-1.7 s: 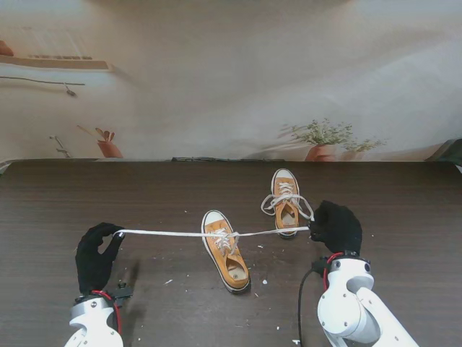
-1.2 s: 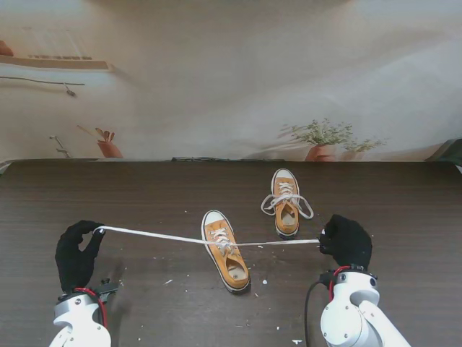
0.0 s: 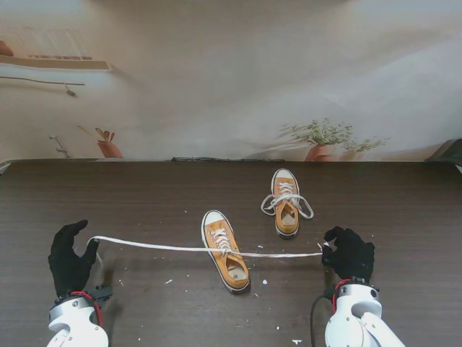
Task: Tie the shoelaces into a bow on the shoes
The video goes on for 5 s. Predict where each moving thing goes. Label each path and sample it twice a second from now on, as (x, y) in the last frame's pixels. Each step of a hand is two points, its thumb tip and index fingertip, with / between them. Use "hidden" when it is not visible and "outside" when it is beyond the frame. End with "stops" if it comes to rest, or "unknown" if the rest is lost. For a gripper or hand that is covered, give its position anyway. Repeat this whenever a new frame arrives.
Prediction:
left robot hand: (96, 240)/(87, 222) (115, 244)/(107, 224) (134, 248)/(128, 226) (148, 253)/(142, 231) (161, 259)/(157, 237) (174, 265)/(171, 242) (174, 262)/(172, 242) (175, 264)/(174, 244) (186, 275)/(185, 253) (198, 278)/(195, 251) (206, 269)/(202, 245)
right robot hand: (325, 247)/(326, 237) (305, 256)/(304, 240) (285, 265)/(282, 244) (274, 264)/(272, 247) (264, 262)/(263, 250) (255, 260)/(255, 252) (251, 253)/(253, 247) (247, 251)/(250, 245) (245, 261)/(248, 254) (249, 257)/(252, 249) (250, 258)/(253, 251)

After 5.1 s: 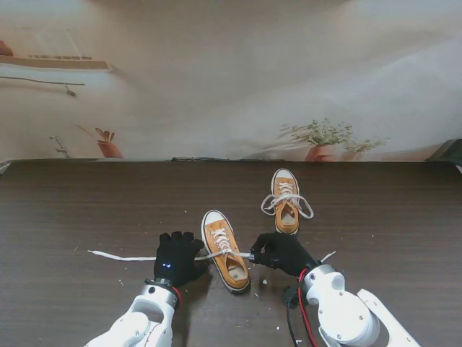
left robot hand: (207, 267)/(203, 244) (210, 262)/(206, 244) (211, 257)/(206, 241) (209, 254)/(202, 239) (207, 251)/(198, 237) (205, 247)/(196, 234) (200, 244)/(197, 228) (199, 244)/(199, 228) (200, 246)/(200, 230) (201, 247)/(202, 231) (201, 249)/(201, 233)
right robot hand: (250, 258)/(253, 251) (255, 263)/(257, 255) (256, 266)/(257, 258) (253, 268)/(255, 261) (251, 271)/(253, 263) (251, 268)/(251, 259) (255, 257)/(250, 245) (254, 250)/(243, 235) (255, 251)/(244, 239) (258, 257)/(254, 249) (266, 251)/(256, 238)

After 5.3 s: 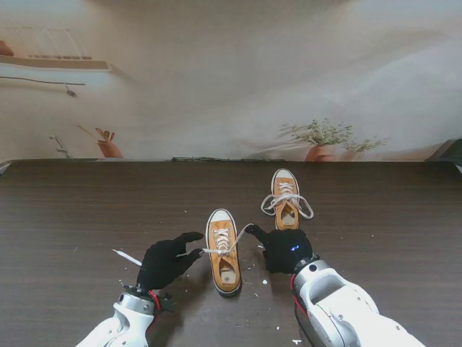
left robot hand: (202, 252)/(203, 236) (217, 252)/(216, 228) (227, 254)/(228, 234) (232, 257)/(235, 240) (233, 260)/(232, 241) (233, 265)/(231, 243) (237, 270)/(236, 248) (238, 270)/(237, 248) (214, 262)/(216, 245) (184, 243)/(181, 231) (172, 267)/(171, 250)
right robot hand: (264, 253)/(247, 228) (255, 258)/(237, 234) (251, 255)/(233, 231) (243, 249)/(231, 227) (234, 244)/(229, 222) (234, 238)/(231, 215) (234, 231)/(231, 211) (228, 231)/(230, 214) (222, 234)/(228, 217) (225, 238)/(231, 220) (229, 239)/(234, 221)

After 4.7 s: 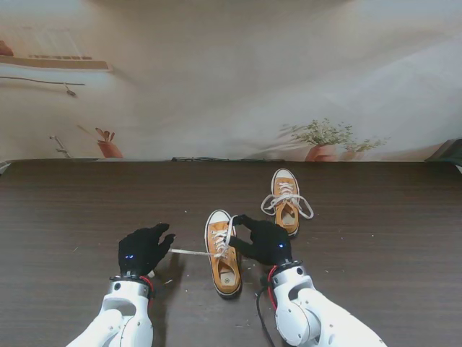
white shoelace: (216, 247) (216, 254) (216, 254) (217, 253) (217, 251) (217, 249) (217, 246) (217, 244) (221, 245) (224, 247) (225, 249)
left robot hand: (173, 236)/(168, 226) (171, 284)/(172, 263) (204, 296)/(199, 282) (210, 282)/(209, 271) (213, 269)/(209, 259) (212, 261)/(210, 250) (209, 254)/(211, 241) (206, 247)/(212, 232) (219, 253)/(225, 237) (233, 259)/(238, 242) (241, 263)/(237, 246)
right robot hand: (227, 239)/(232, 220) (230, 239)/(235, 221) (232, 239)/(235, 221) (234, 236)/(237, 218) (235, 237)/(238, 220) (239, 235)/(239, 218) (243, 232)/(241, 216) (247, 228)/(242, 213) (244, 230)/(240, 215) (241, 231)/(238, 217) (235, 233)/(234, 218)

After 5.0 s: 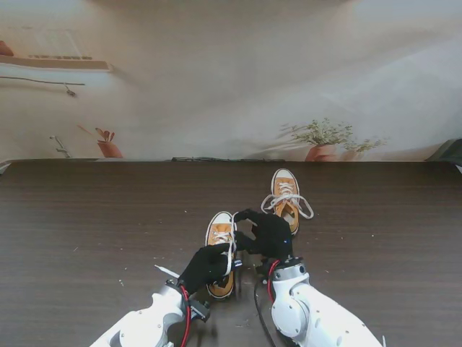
left robot hand: (241, 263)/(237, 246) (243, 264)/(238, 247) (245, 269)/(238, 252) (244, 268)/(238, 251) (228, 263)/(230, 245) (217, 260)/(222, 241) (218, 251)/(220, 229) (220, 244)/(219, 221) (224, 246)/(223, 222) (224, 249)/(230, 224) (226, 251)/(232, 226)
right robot hand: (235, 233)/(234, 218) (230, 233)/(230, 220) (226, 241)/(226, 220) (224, 235)/(225, 220) (224, 233)/(224, 220) (224, 233)/(224, 220) (223, 237)/(227, 225) (223, 240)/(228, 229) (222, 244)/(229, 232) (217, 247)/(224, 234) (216, 249)/(224, 236)

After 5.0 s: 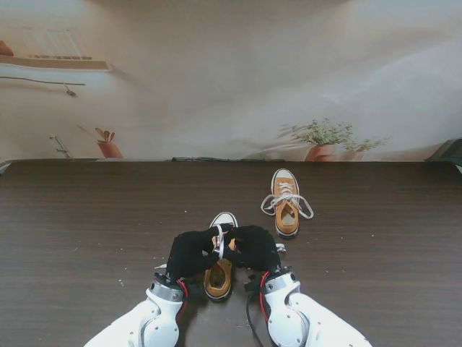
left robot hand: (226, 251)/(232, 226) (225, 252)/(230, 227) (225, 257)/(229, 229) (223, 259)/(226, 232) (222, 255)/(224, 233) (220, 252)/(216, 236) (219, 249)/(216, 236) (218, 249)/(215, 237) (214, 249)/(213, 238) (212, 249)/(211, 239) (210, 249)/(210, 241)
right robot hand: (216, 249)/(224, 236) (217, 249)/(224, 234) (221, 250)/(226, 235) (224, 249)/(227, 237) (225, 249)/(227, 239) (225, 250)/(227, 240) (225, 248)/(226, 239) (223, 250)/(224, 241) (218, 259)/(219, 248) (219, 258)/(220, 249) (222, 256)/(223, 248)

